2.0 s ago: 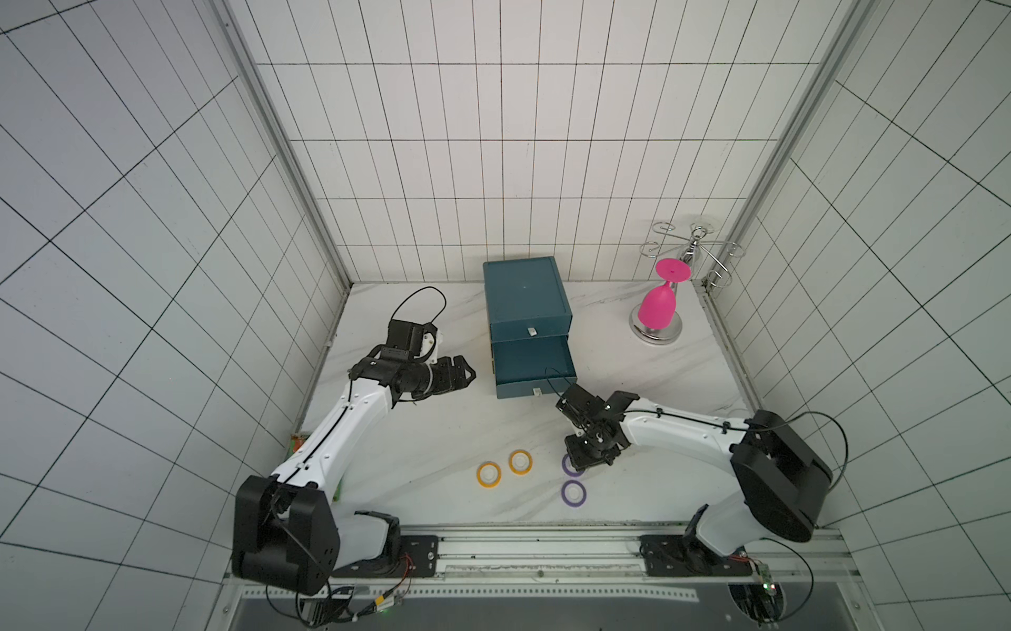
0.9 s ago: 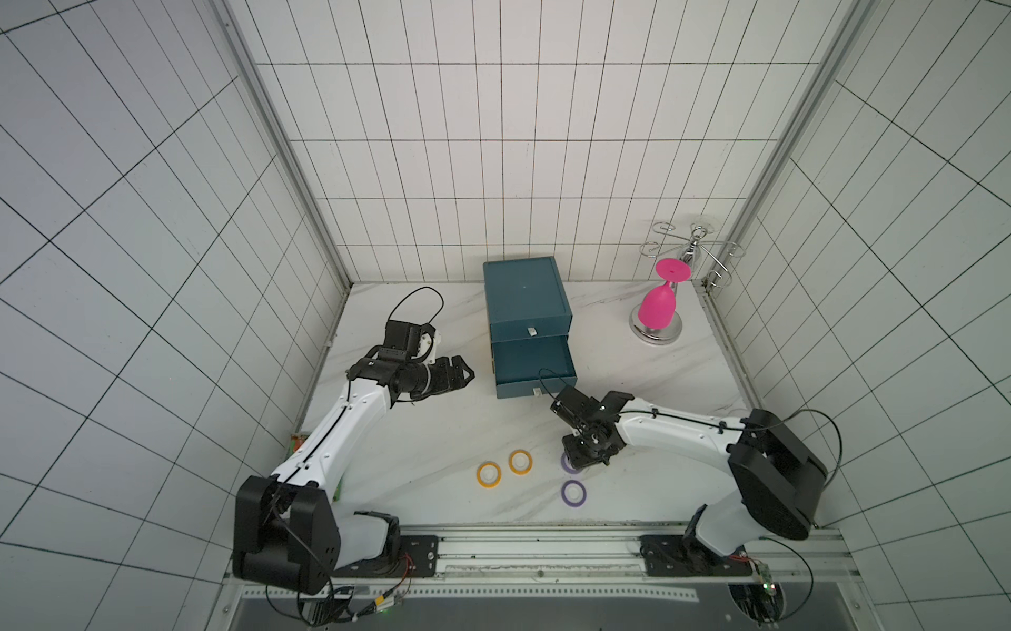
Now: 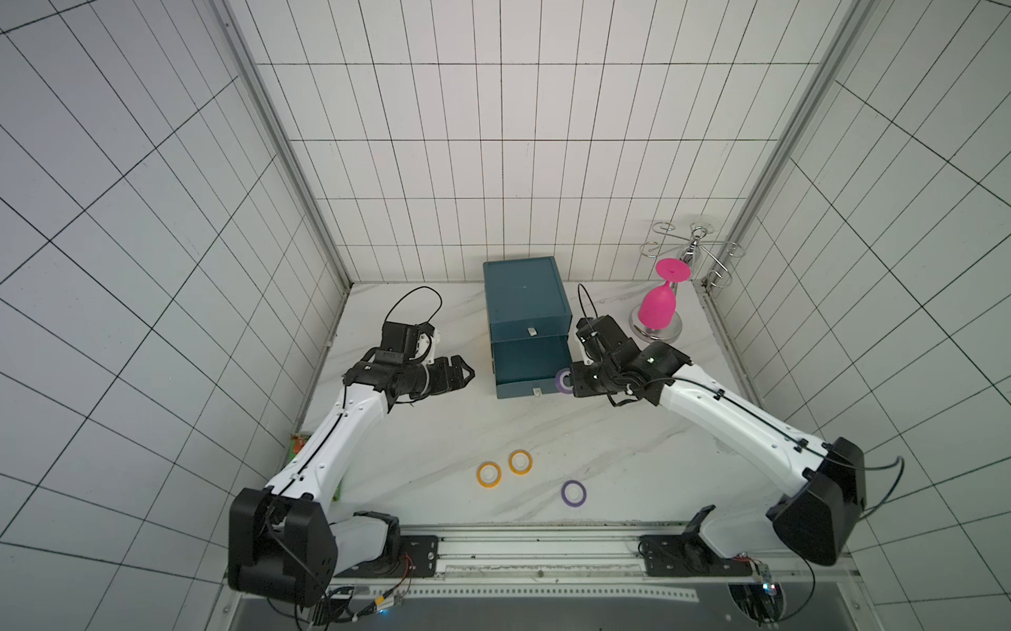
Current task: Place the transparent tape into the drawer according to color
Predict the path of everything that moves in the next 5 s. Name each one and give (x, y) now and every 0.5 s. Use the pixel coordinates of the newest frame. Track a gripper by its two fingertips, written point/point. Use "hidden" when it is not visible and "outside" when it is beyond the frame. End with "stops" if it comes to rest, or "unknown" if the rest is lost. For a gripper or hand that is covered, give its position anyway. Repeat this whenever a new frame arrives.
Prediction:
purple tape ring: (567, 380) (553, 361) (551, 377) stops
purple tape ring: (573, 492) (573, 492) (573, 492) (573, 492) (573, 492) (573, 492) (573, 492) (575, 492) (574, 481) (565, 446) (551, 398)
robot's right gripper: (574, 380)/(580, 379) (560, 360)/(568, 359) (559, 364)/(574, 362) (570, 437)/(595, 429) (568, 472)/(592, 461) (568, 485)/(588, 475) (573, 493)/(591, 484) (581, 494)/(588, 490) (581, 490)/(587, 487) (573, 435)/(579, 433) (565, 370)/(571, 369)

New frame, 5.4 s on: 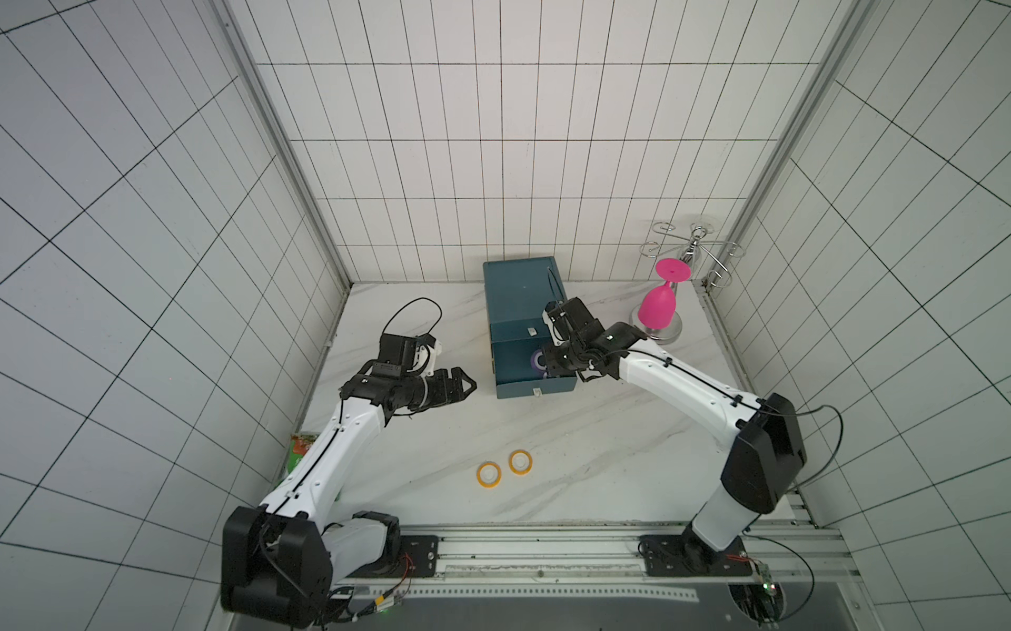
teal middle drawer: (534, 368) (534, 368) (534, 368) (534, 368) (534, 367) (533, 361) (531, 351) (529, 342) (528, 333) stops
robot's left gripper: (446, 394)/(475, 386) (446, 393)/(475, 384) (458, 339)/(487, 331) (475, 310)/(501, 305) (479, 312)/(500, 308) stops
robot's right gripper: (547, 359)/(553, 358) (537, 362)/(558, 357) (538, 373)/(573, 365) (532, 394)/(566, 385) (525, 396)/(552, 388) (528, 389)/(545, 384) (529, 380)/(546, 376) (521, 362)/(538, 358) (520, 355)/(536, 351) (519, 352)/(536, 348) (525, 370)/(547, 369)

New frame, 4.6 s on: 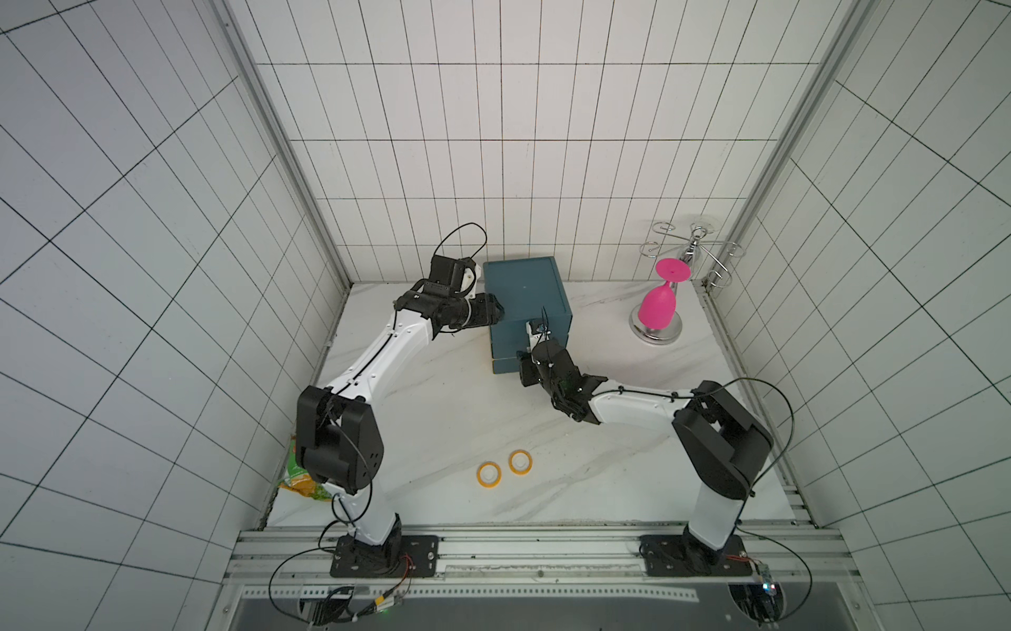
teal bottom drawer: (526, 342) (526, 342) (526, 342) (526, 342) (526, 342) (526, 341) (526, 341) (529, 352) (533, 366) (535, 375) (536, 377)
robot's right gripper: (519, 352)/(537, 348) (523, 375)/(544, 376) (523, 372)/(537, 379) (526, 370)/(535, 377) (527, 371)/(536, 377) (527, 364)/(533, 370) (530, 363)/(533, 366) (534, 368)/(535, 368) (542, 387)/(543, 388) (538, 402)/(550, 410) (533, 408)/(558, 414)

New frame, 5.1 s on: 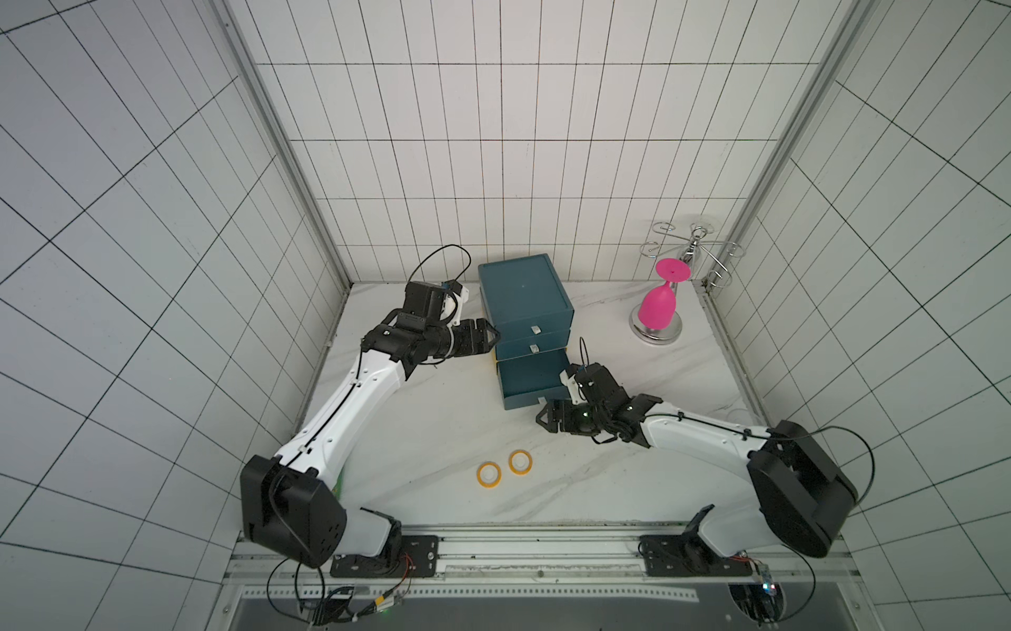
orange tape ring: (520, 461) (520, 461) (520, 461) (520, 461) (522, 461) (525, 456) (536, 420) (547, 389) stops
robot's left gripper: (471, 341)/(499, 336) (453, 386)/(482, 377) (447, 417)/(476, 405) (444, 423)/(473, 408) (443, 424)/(472, 409) (443, 424)/(472, 409) (447, 428)/(477, 414) (454, 435)/(485, 424) (456, 441)/(490, 432) (459, 449)/(493, 443) (471, 466)/(500, 468)
robot's right gripper: (536, 420)/(561, 423) (525, 449)/(547, 438) (522, 461)/(541, 447) (521, 463)/(534, 451) (528, 460)/(532, 456) (529, 452)/(534, 448) (541, 417)/(546, 415) (555, 382)/(561, 381) (553, 377)/(564, 375) (549, 374)/(569, 372) (559, 396)/(591, 393)

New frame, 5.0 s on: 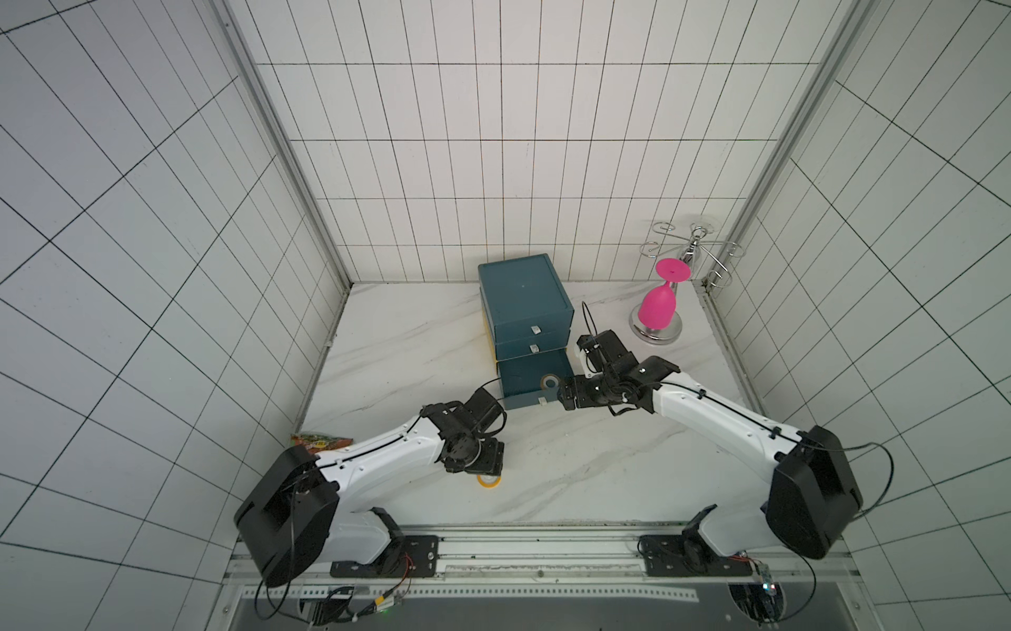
orange tape ring: (488, 473) (488, 473) (488, 473) (488, 473) (490, 465) (494, 451) (498, 437) hidden hidden hidden (520, 386)
robot's left gripper: (471, 466)/(500, 468) (477, 475)/(502, 479) (476, 473)/(503, 479) (478, 472)/(504, 478) (480, 472)/(501, 478) (482, 466)/(503, 472) (488, 442)/(510, 447) (503, 388)/(525, 392) (511, 372)/(531, 377) (506, 369)/(532, 375) (500, 359)/(537, 366)
robot's right gripper: (559, 396)/(591, 393) (564, 402)/(596, 399) (564, 403)/(597, 400) (565, 406)/(599, 402) (567, 407)/(601, 404) (572, 408)/(605, 406) (578, 408)/(611, 407) stops

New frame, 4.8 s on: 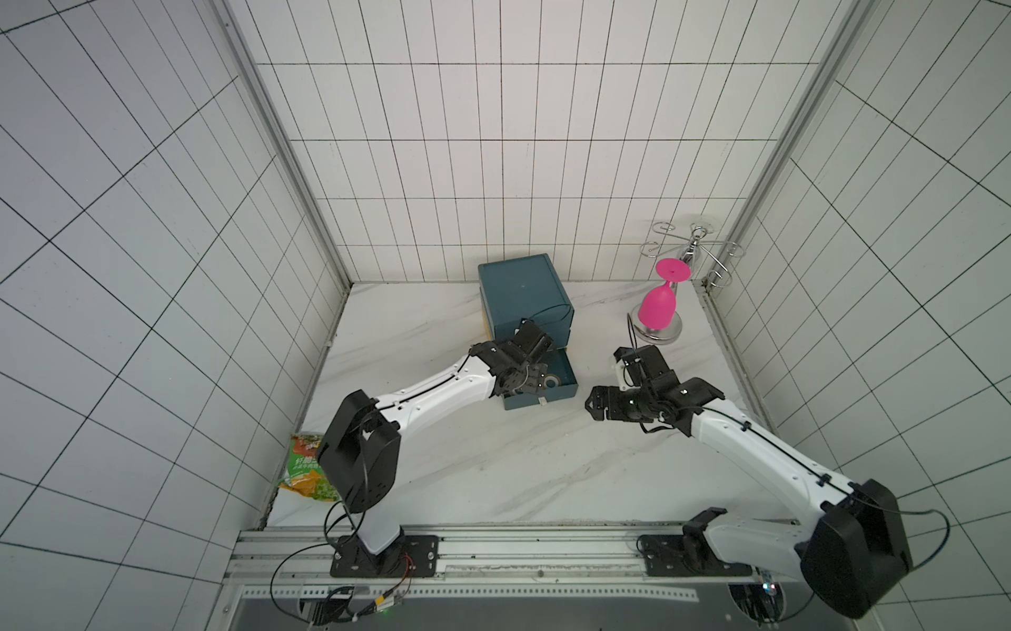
orange tape ring: (520, 386) (520, 386) (520, 386) (520, 386) (520, 386) (518, 382) (515, 372) (514, 365) hidden hidden hidden
teal bottom drawer: (536, 377) (536, 377) (536, 377) (536, 377) (536, 377) (536, 372) (533, 361) (531, 353) (529, 346) stops
robot's left gripper: (504, 369)/(535, 376) (476, 327)/(517, 326) (475, 302)/(507, 298) (483, 306)/(505, 304) (485, 306)/(505, 304) (488, 307)/(506, 305) (489, 307)/(506, 306) (489, 308)/(506, 306) (490, 308)/(506, 306) (490, 308)/(506, 306) (477, 317)/(512, 314)
robot's right gripper: (586, 406)/(619, 408) (572, 407)/(606, 407) (553, 398)/(585, 396) (541, 406)/(566, 402) (535, 402)/(552, 398) (538, 393)/(551, 390) (530, 383)/(542, 381) (529, 374)/(539, 371) (528, 366)/(538, 364) (526, 365)/(536, 363) (528, 369)/(554, 365)

